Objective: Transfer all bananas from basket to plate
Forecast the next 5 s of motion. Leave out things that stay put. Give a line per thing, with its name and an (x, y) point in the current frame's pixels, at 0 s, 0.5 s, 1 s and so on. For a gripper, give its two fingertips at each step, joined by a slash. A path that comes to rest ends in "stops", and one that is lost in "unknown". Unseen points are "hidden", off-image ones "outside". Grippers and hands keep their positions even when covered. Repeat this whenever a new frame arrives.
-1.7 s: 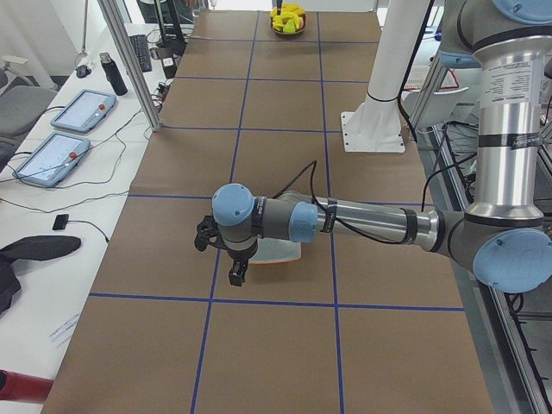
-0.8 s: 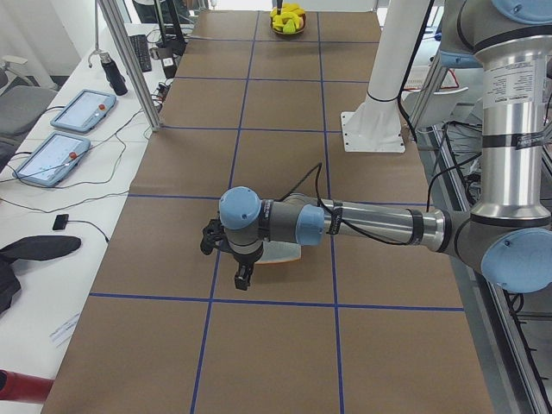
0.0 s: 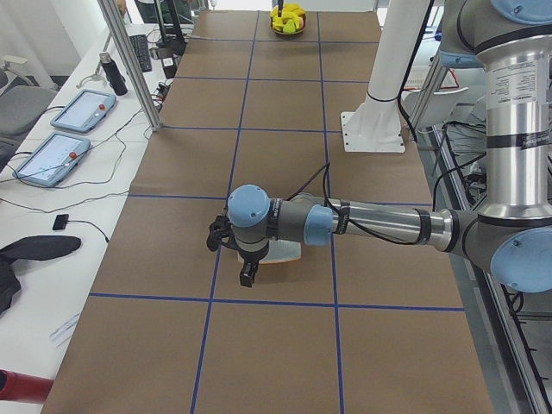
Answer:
robot's left gripper: (251, 280)/(260, 251) (251, 277)/(261, 248) (255, 278)/(264, 249) (256, 273)/(264, 244) (258, 268)/(266, 239) (262, 266)/(269, 236) (264, 265)/(271, 236) (265, 262)/(272, 232) (265, 261)/(272, 231) (265, 258)/(272, 229) (266, 254)/(273, 225)
robot's right gripper: (280, 17)/(279, 11) (280, 18)/(280, 12) (282, 17)/(283, 9) (283, 17)/(286, 8) (282, 18)/(285, 9) (285, 15)/(287, 6) (286, 16)/(288, 7) (287, 18)/(290, 9) (289, 20)/(292, 12) stops

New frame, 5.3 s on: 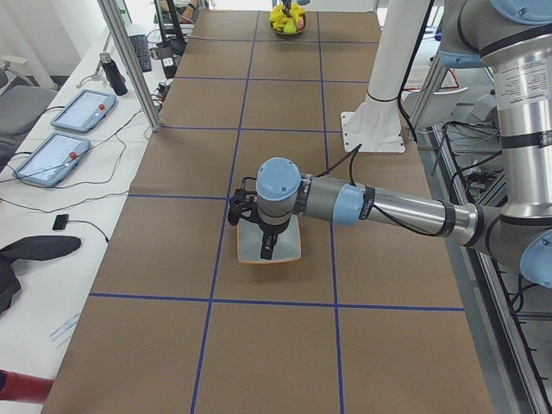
yellow banana: (286, 10) (277, 5) (269, 2) (261, 22) (254, 41) (258, 55) (262, 70) (264, 75) stops
robot's left gripper: (267, 252)/(274, 223) (268, 252)/(273, 223) (256, 240)/(259, 210) (240, 194)/(240, 167) (235, 151)/(232, 127) (234, 131)/(230, 109) (233, 125)/(232, 103) (235, 114)/(233, 91) (243, 100)/(239, 77) (251, 91)/(245, 68) (256, 88)/(251, 65)
robot's right gripper: (289, 17)/(290, 12) (287, 4)/outside (274, 1)/outside (261, 15)/(261, 11) (260, 45)/(260, 41) (267, 63)/(267, 59) (270, 74)/(270, 71) (272, 82)/(272, 80) stops

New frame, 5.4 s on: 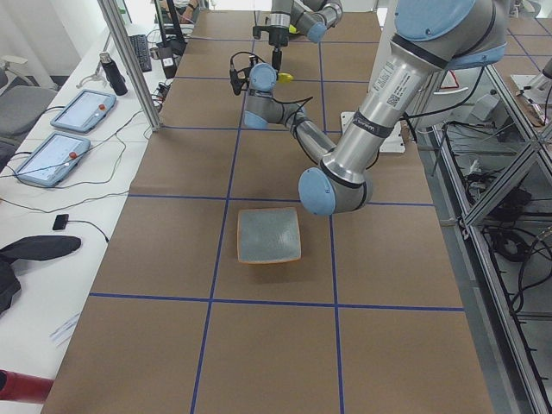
yellow banana: (270, 77) (271, 77) (271, 77) (272, 77) (272, 98) (272, 121) (270, 154) (267, 191) (265, 228) (264, 238) (264, 243)
robot's left gripper: (257, 89)/(253, 66) (260, 89)/(256, 68) (260, 86)/(257, 71) (260, 84)/(259, 74) (261, 88)/(260, 78) (260, 122)/(258, 112) (249, 176)/(247, 166) (251, 210)/(250, 200) (259, 236)/(259, 226) (260, 247)/(260, 237) (257, 251)/(257, 241)
robot's right gripper: (275, 80)/(275, 80) (276, 80)/(277, 81) (276, 80)/(276, 80) (275, 80)/(276, 80) (273, 72)/(274, 74) (267, 65)/(270, 66) (261, 64)/(265, 64) stops

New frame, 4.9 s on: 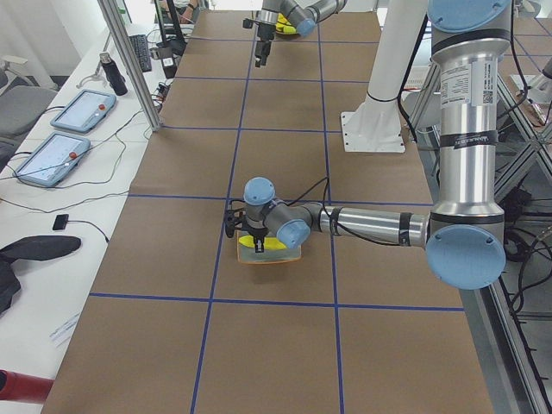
robot's left gripper: (258, 250)/(258, 240) (255, 250)/(255, 241) (255, 252)/(255, 241) (255, 255)/(255, 238) (256, 246)/(256, 228) (253, 227)/(253, 207) stops
robot's right gripper: (258, 67)/(263, 65) (258, 67)/(263, 65) (258, 67)/(263, 65) (258, 67)/(263, 65) (258, 66)/(264, 64) (260, 58)/(265, 56) (265, 38)/(268, 33) (273, 20)/(272, 13) (287, 8)/outside (299, 7)/outside (304, 10)/(300, 0)

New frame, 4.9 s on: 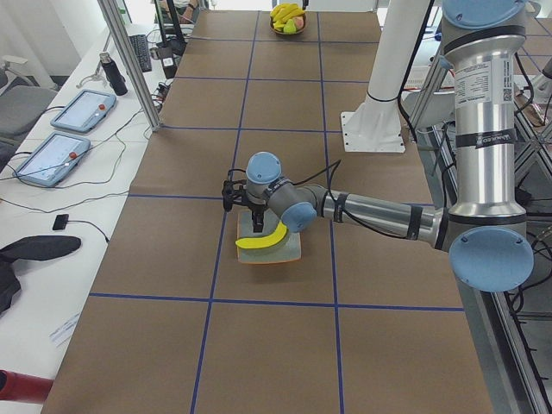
robot's right gripper: (304, 9)/outside (306, 13)/(300, 3) (306, 13)/(299, 4) (305, 14)/(300, 6) (304, 14)/(299, 7) (304, 14)/(299, 8) (304, 15)/(298, 9) (302, 14)/(299, 10) (300, 14)/(297, 10) stops

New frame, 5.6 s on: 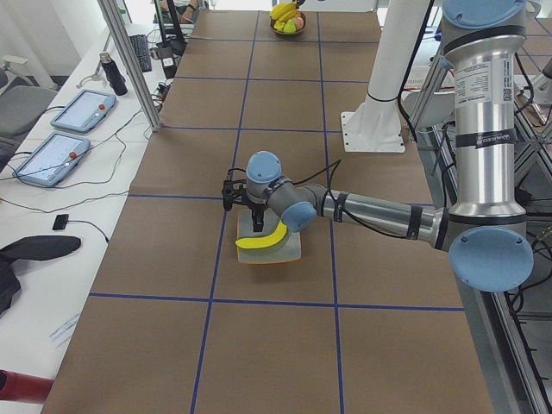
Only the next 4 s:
yellow banana: (284, 9) (276, 7) (265, 11) (255, 21) (249, 36) (248, 46) (252, 54) (257, 61) (263, 68)
robot's left gripper: (256, 227)/(255, 203) (253, 222)/(253, 198) (240, 201)/(238, 178) (226, 168)/(221, 146) (232, 138)/(226, 117) (233, 117)/(225, 97) (238, 104)/(230, 84) (245, 92)/(237, 71) (245, 86)/(236, 66)
robot's right gripper: (297, 8)/(293, 4) (290, 6)/(287, 1) (279, 11)/(276, 7) (267, 21)/(265, 19) (259, 35)/(258, 34) (260, 49)/(259, 49) (262, 56)/(262, 56) (266, 62)/(265, 63) (272, 69)/(272, 71)

